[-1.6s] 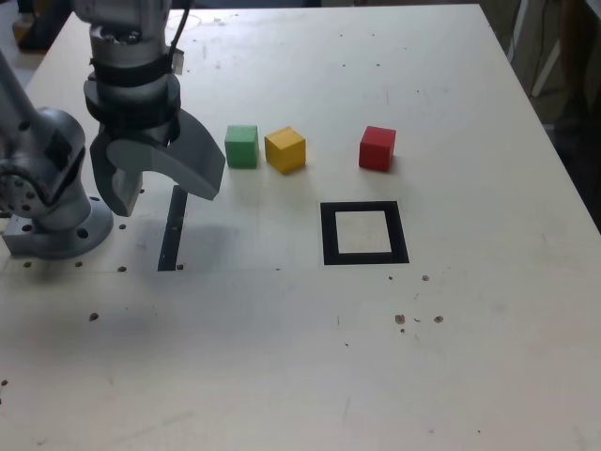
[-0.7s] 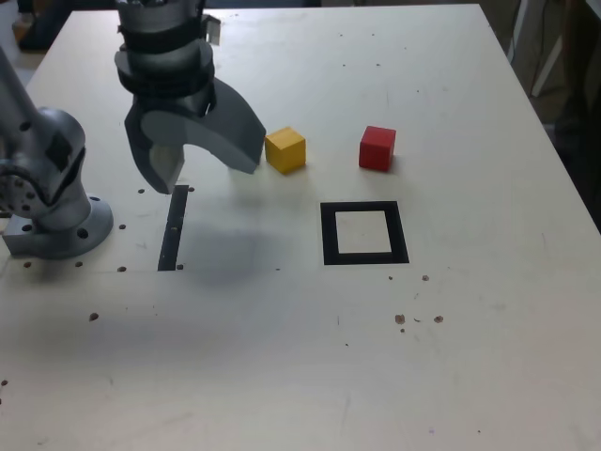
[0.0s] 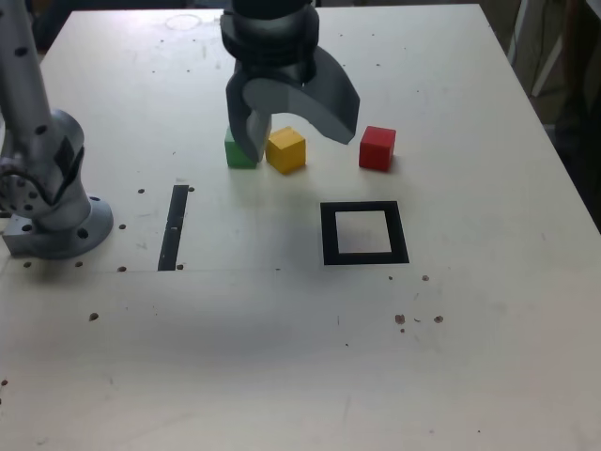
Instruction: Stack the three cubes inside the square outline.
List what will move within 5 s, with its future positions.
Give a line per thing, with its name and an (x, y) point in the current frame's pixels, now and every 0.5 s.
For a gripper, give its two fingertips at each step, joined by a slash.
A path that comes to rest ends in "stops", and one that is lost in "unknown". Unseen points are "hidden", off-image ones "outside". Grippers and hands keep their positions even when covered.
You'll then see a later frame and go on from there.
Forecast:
red cube: (377, 148) (377, 148) (377, 148) (377, 148) (374, 148) (368, 147) (360, 147) (359, 166) (355, 191) (358, 206) (361, 217)
gripper: (353, 159)/(267, 147) (382, 132)/(302, 117) (405, 135)/(332, 118) (413, 151)/(350, 134) (387, 150)/(357, 141) (380, 150)/(357, 142) (376, 147)/(352, 139) (377, 169)/(350, 163) (370, 192)/(341, 188) (373, 205)/(345, 200) (418, 217)/(342, 205)

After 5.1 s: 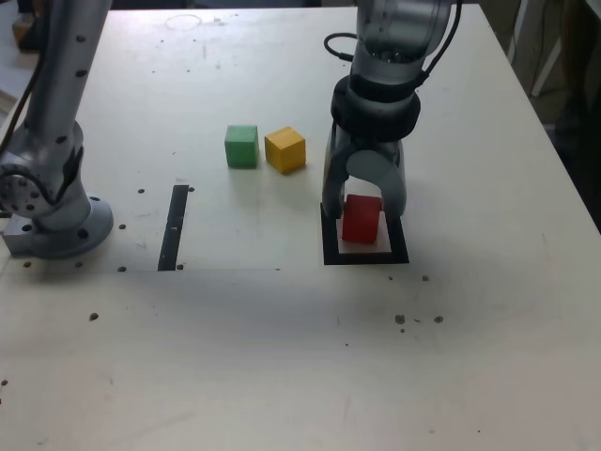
yellow cube: (285, 150) (285, 150) (285, 150) (285, 150) (285, 150) (285, 150) (285, 150) (287, 150) (292, 150) (296, 148) (304, 142)
gripper: (419, 217)/(341, 205) (402, 200)/(323, 188) (370, 152)/(291, 149) (360, 142)/(286, 148) (343, 157)/(275, 166) (330, 152)/(267, 161) (330, 162)/(270, 170) (323, 169)/(277, 175) (306, 173)/(287, 176) (308, 172)/(288, 175) (314, 165)/(293, 167)

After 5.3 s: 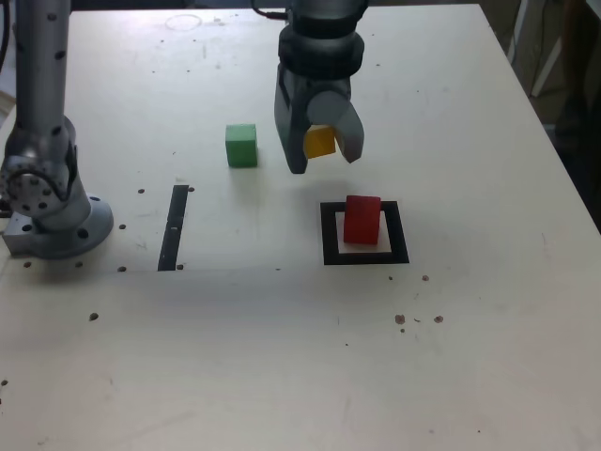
yellow cube: (316, 136) (343, 155) (360, 183) (363, 190) (365, 195) stops
gripper: (332, 164)/(307, 165) (357, 188)/(330, 186) (372, 218)/(344, 214) (374, 225)/(346, 221) (425, 229)/(341, 216) (412, 180)/(325, 174) (322, 131)/(240, 127) (280, 136)/(204, 130) (279, 146)/(210, 138) (255, 154)/(225, 152) (247, 155)/(224, 153)

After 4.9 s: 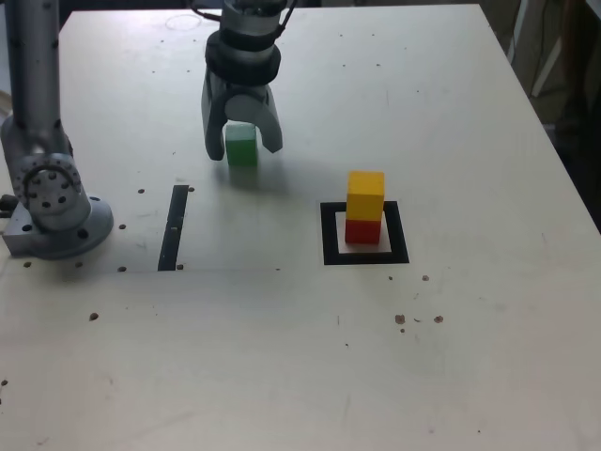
green cube: (241, 146) (239, 147) (264, 114) (315, 99) (346, 128) (362, 148) (366, 159) (376, 171) stops
gripper: (247, 155)/(224, 153) (247, 155)/(224, 153) (272, 126)/(248, 123) (327, 111)/(300, 108) (359, 141)/(331, 136) (375, 162)/(347, 156) (378, 172)/(349, 166) (433, 184)/(346, 165) (423, 161)/(335, 144) (324, 136)/(236, 120) (255, 179)/(171, 172)

